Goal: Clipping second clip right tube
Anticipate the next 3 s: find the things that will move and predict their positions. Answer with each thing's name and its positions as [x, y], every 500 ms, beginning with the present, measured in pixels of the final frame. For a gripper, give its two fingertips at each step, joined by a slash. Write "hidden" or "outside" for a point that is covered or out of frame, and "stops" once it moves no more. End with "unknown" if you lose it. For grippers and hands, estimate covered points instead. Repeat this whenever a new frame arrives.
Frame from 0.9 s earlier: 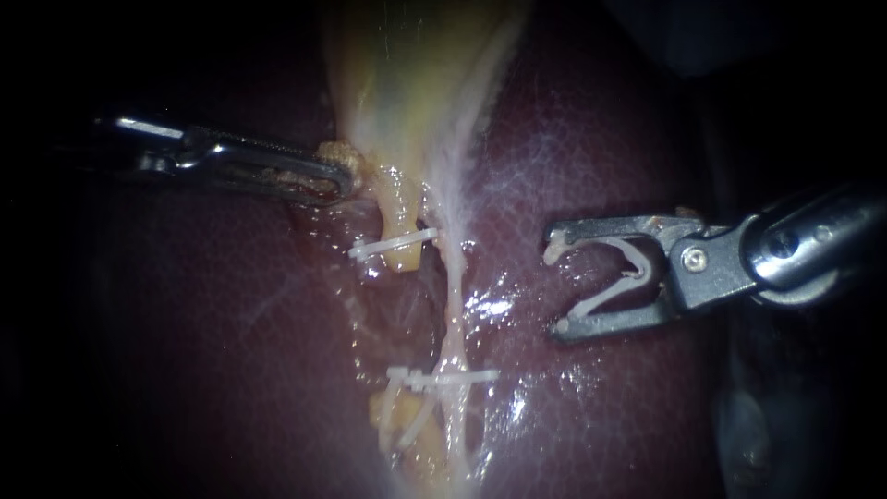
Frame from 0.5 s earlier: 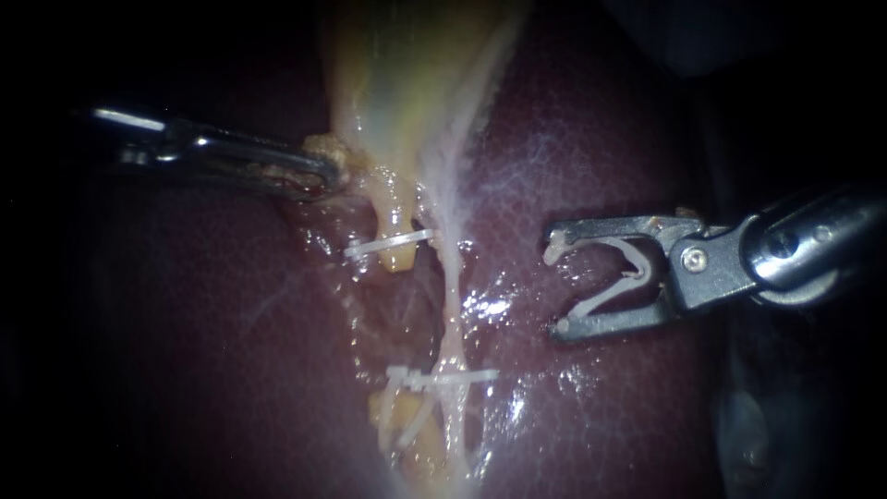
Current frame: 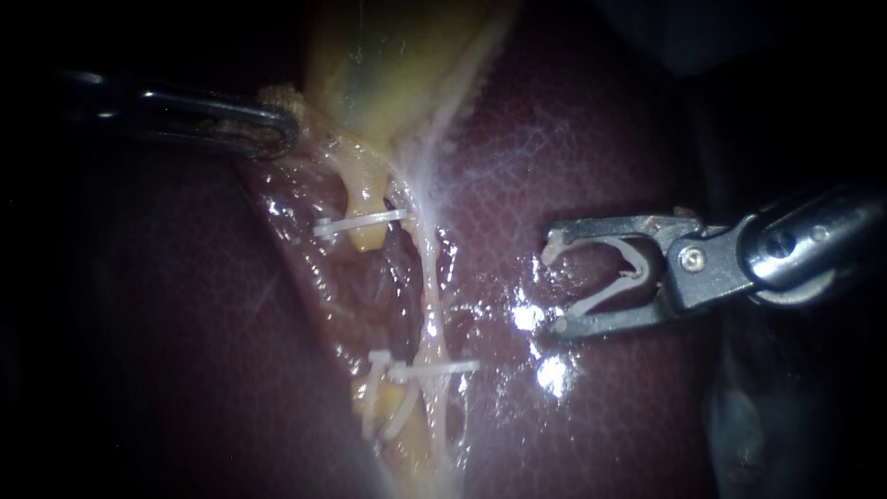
white surgical clip: [597, 281] [557, 297] [521, 313] [466, 333] [431, 362] [421, 358] [412, 355]
right gripper: [545, 233]/[547, 334] [516, 258]/[506, 345] [482, 281]/[474, 355] [431, 301]/[419, 371] [396, 337]/[381, 406] [380, 344]/[372, 395] [364, 351]/[363, 384]

